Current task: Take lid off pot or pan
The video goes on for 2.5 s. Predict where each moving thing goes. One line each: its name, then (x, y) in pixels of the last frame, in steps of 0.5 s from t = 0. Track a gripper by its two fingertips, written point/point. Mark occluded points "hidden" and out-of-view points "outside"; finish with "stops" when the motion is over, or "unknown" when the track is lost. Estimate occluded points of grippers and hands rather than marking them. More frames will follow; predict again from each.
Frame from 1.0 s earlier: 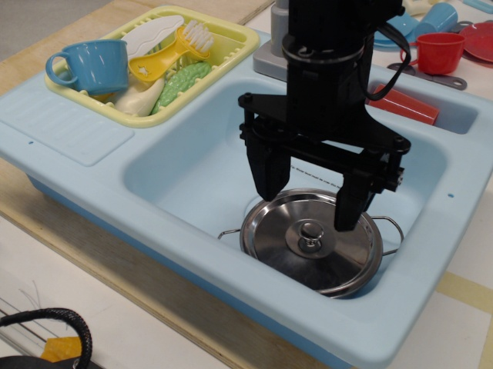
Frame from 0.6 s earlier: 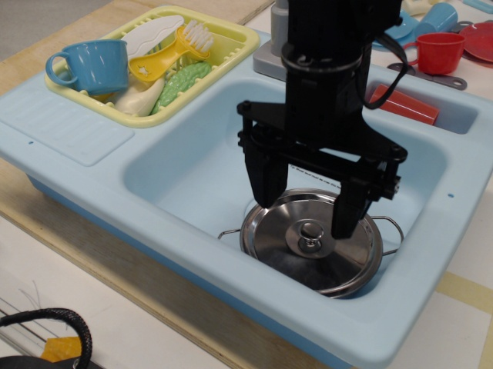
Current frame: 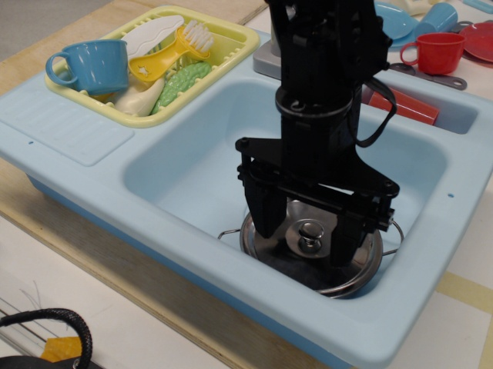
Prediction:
steel pot lid: (311, 243) (312, 243) (316, 244) (317, 245) (310, 205) (302, 165)
black robot gripper: (267, 237)/(339, 266) (279, 244)/(341, 271) (295, 246)/(331, 259) (301, 247)/(327, 254) (294, 205)/(320, 213) (287, 162)/(313, 171)

